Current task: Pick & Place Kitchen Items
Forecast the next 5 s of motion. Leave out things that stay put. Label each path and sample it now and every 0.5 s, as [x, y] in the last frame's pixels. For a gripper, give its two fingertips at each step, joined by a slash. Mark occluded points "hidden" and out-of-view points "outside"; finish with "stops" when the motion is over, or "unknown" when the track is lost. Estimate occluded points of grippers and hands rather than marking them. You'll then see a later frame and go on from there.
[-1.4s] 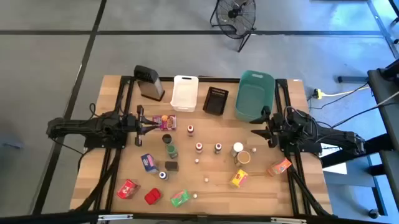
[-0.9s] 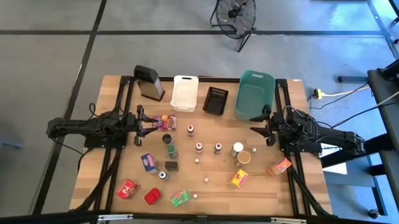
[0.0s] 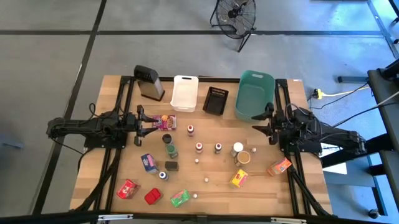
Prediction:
robot's right gripper: [252, 125]/[252, 117] [250, 118]/[251, 108] [236, 124]/[236, 112] [224, 143]/[221, 131] [222, 147]/[219, 136] [220, 151]/[218, 140] [219, 154]/[217, 143] [219, 154]/[216, 144] [219, 156]/[216, 145] stops

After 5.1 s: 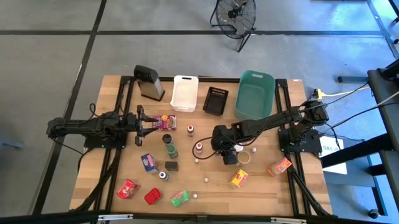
robot's right gripper: [217, 153]/[216, 148] [216, 148]/[215, 142] [214, 123]/[215, 116] [218, 90]/[220, 85] [218, 84]/[222, 80] [220, 88]/[223, 84] [219, 92]/[222, 88] [217, 96]/[220, 92] [215, 96]/[218, 93] stops

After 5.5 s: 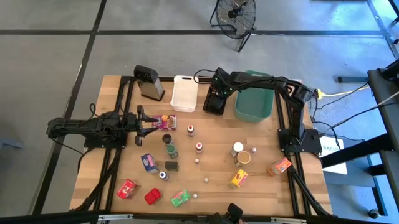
robot's left gripper: [159, 122]/[159, 129] [159, 122]/[159, 129] [159, 122]/[159, 129] [159, 122]/[159, 129] [159, 122]/[159, 129] [159, 122]/[159, 129] [158, 123]/[157, 130] [153, 125]/[150, 132] [156, 127]/[154, 135] [152, 141]/[148, 149] [155, 134]/[149, 149]
robot's right gripper: [215, 100]/[219, 94] [214, 99]/[218, 93] [220, 97]/[224, 91] [224, 102]/[228, 95] [222, 104]/[227, 96] [221, 108]/[226, 99] [221, 109]/[228, 95] [218, 119]/[225, 104] [221, 133]/[229, 116] [223, 138]/[230, 121] [223, 141]/[230, 123]

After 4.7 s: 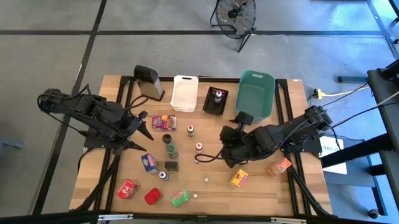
robot's left gripper: [153, 141]/[146, 152] [155, 134]/[151, 149] [153, 149]/[150, 161] [149, 156]/[144, 166] [148, 158]/[145, 168] [149, 153]/[146, 166] [147, 153]/[144, 168] [150, 153]/[143, 167] [152, 153]/[143, 165] stops
robot's right gripper: [223, 138]/[230, 121] [224, 142]/[231, 125] [224, 144]/[231, 127] [223, 144]/[230, 127] [223, 145]/[229, 128] stops

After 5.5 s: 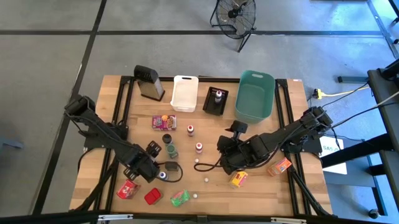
blue carton: [149, 164] hidden hidden hidden [163, 142] [175, 141] [185, 138] stops
robot's left gripper: [153, 157]/[144, 166] [151, 159]/[146, 164] [147, 157]/[144, 161] [147, 148]/[144, 153] [158, 137]/[157, 142] [168, 136]/[168, 142] [177, 134]/[177, 140] [180, 134]/[180, 140] stops
robot's right gripper: [220, 147]/[226, 130] [220, 147]/[226, 130] [211, 153]/[217, 135] [209, 159]/[212, 140] [194, 164]/[197, 143] [188, 157]/[192, 136] [186, 148]/[188, 128] [183, 142]/[186, 122] [186, 144]/[187, 124] [185, 145]/[187, 127] [186, 143]/[187, 129]

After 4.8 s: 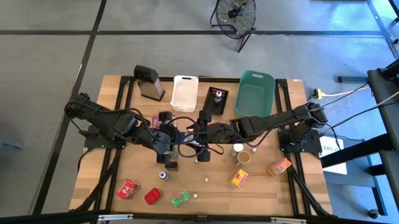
blue carton: [188, 138] [188, 138] [188, 138] [188, 138] [188, 138] [189, 138] [191, 137] [195, 133] [200, 129] [202, 131] [200, 142]
robot's left gripper: [181, 135]/[180, 141] [181, 135]/[180, 141] [181, 135]/[181, 140] [182, 135]/[181, 141] [182, 135]/[181, 141] [182, 134]/[181, 140] [182, 134]/[181, 144] [178, 133]/[176, 146] [170, 133]/[169, 145] [173, 125]/[172, 137] [189, 131]/[186, 144]
robot's right gripper: [186, 143]/[187, 128] [186, 143]/[186, 129] [186, 142]/[186, 130] [186, 142]/[186, 130] [186, 142]/[187, 130] [186, 140]/[187, 131] [186, 141]/[187, 132] [193, 137]/[194, 129] [207, 130]/[210, 121] [207, 136]/[210, 127] [200, 152]/[202, 140]

